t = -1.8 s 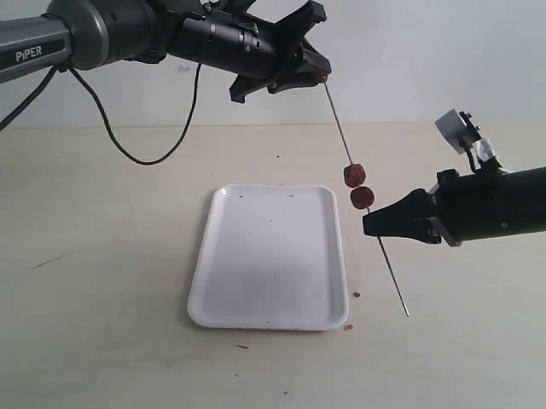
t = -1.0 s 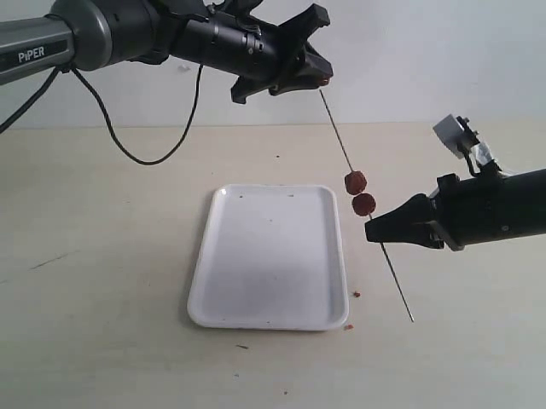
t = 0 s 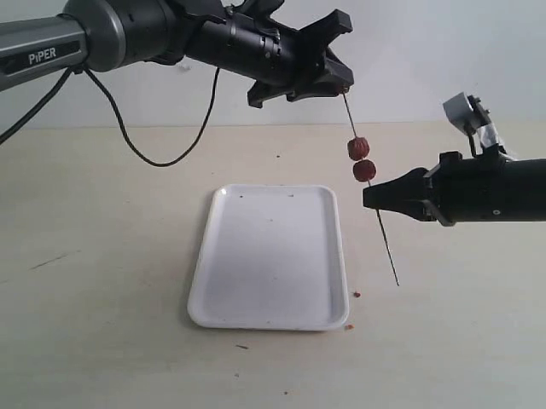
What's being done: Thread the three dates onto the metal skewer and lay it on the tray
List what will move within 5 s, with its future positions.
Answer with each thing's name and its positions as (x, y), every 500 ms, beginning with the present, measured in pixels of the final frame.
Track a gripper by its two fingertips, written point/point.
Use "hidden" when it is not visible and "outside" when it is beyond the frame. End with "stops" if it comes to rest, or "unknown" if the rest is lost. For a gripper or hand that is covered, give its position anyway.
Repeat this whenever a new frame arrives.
thin metal skewer: (366, 170) (368, 127) (372, 121) (370, 142) (292, 221) (285, 233) (272, 267) (266, 252) (262, 254) (265, 252) (268, 250)
red date: (364, 170) (369, 135) (374, 137) (372, 156) (293, 223) hidden hidden hidden hidden hidden hidden
red date: (358, 148) (364, 118) (370, 118) (368, 138) (289, 207) hidden hidden hidden hidden hidden hidden
red date: (342, 84) (362, 97) (369, 94) (365, 118) (283, 191) (281, 197) hidden hidden hidden hidden hidden
robot's left gripper: (338, 90)/(354, 80) (357, 106)/(374, 95) (341, 107)/(383, 86) (355, 63)/(366, 61) (254, 59)/(255, 60) (161, 70)/(162, 70) (69, 2)/(70, 2) outside stops
robot's right gripper: (364, 197)/(364, 197) (365, 159)/(365, 159) (368, 155)/(369, 156) (363, 174)/(364, 174) (281, 254)/(282, 254) (274, 249)/(276, 249) (269, 290)/(270, 290) (261, 272)/(263, 272) (257, 272)/(274, 273) (260, 275)/(291, 275) (262, 268)/(293, 267)

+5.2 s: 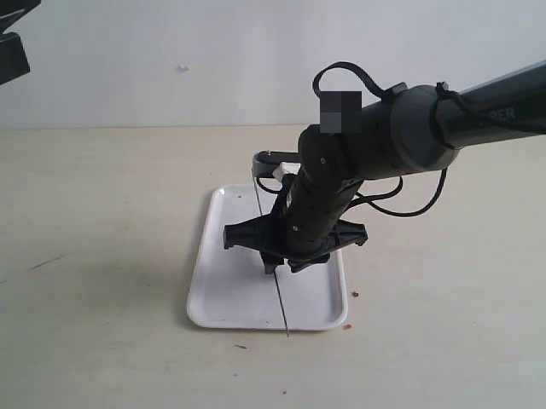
thin metal skewer: (270, 250) (276, 257) (281, 256) (281, 258) (281, 260) stops
robot's right gripper: (264, 268)/(291, 267) (272, 276)/(294, 275) (278, 274)/(287, 274) (271, 274)/(297, 273) (277, 279)/(298, 277) (284, 269)/(306, 263) (349, 199)/(350, 198) (540, 115)/(541, 114) outside outside outside

